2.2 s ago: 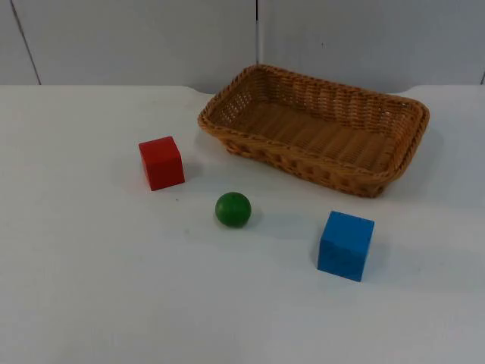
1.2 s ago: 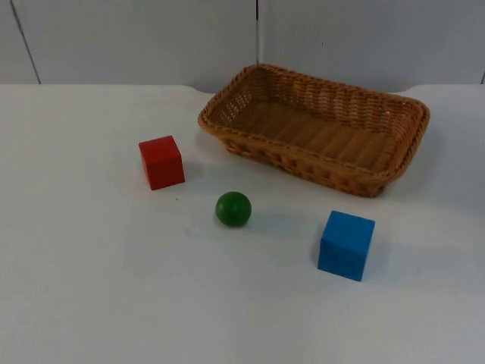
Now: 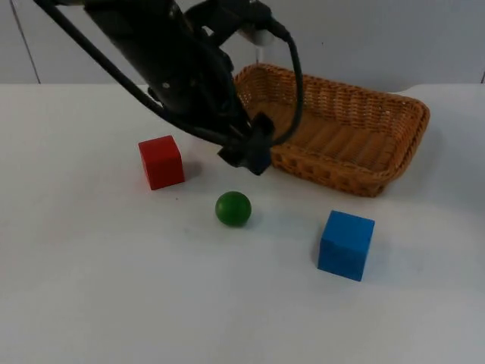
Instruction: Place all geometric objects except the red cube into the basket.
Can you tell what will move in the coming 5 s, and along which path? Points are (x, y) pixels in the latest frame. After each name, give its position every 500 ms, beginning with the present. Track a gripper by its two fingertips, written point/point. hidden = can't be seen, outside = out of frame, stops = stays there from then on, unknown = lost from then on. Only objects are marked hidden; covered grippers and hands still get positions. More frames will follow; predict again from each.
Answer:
green ball: (233, 209) (233, 209) (233, 209) hidden hidden hidden (308, 118) (309, 116) (311, 112) stops
left gripper: (230, 159)/(263, 124) (232, 187)/(264, 154) (235, 215)/(265, 184) (231, 223)/(257, 197) (261, 101)/(284, 84) (296, 48)/(317, 29) (316, 93)/(335, 64) outside outside outside outside
right gripper: outside outside outside outside outside outside outside outside outside (364, 191)/(378, 126) (357, 219)/(367, 163)

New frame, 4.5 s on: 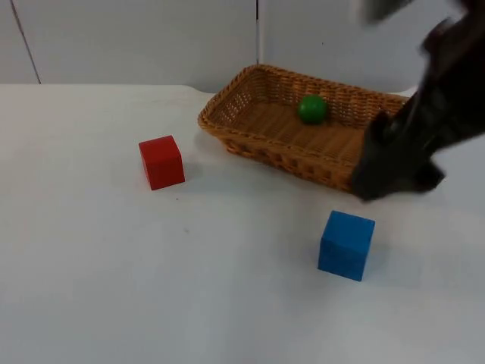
blue cube: (346, 246) (346, 242) (345, 239) hidden hidden (368, 119) (351, 129) (346, 130) (342, 132) stops
right gripper: (364, 191)/(378, 126) (357, 219)/(367, 163) (350, 246)/(357, 201) outside outside (355, 130)/(349, 101) (339, 140)/(333, 111) outside outside outside outside

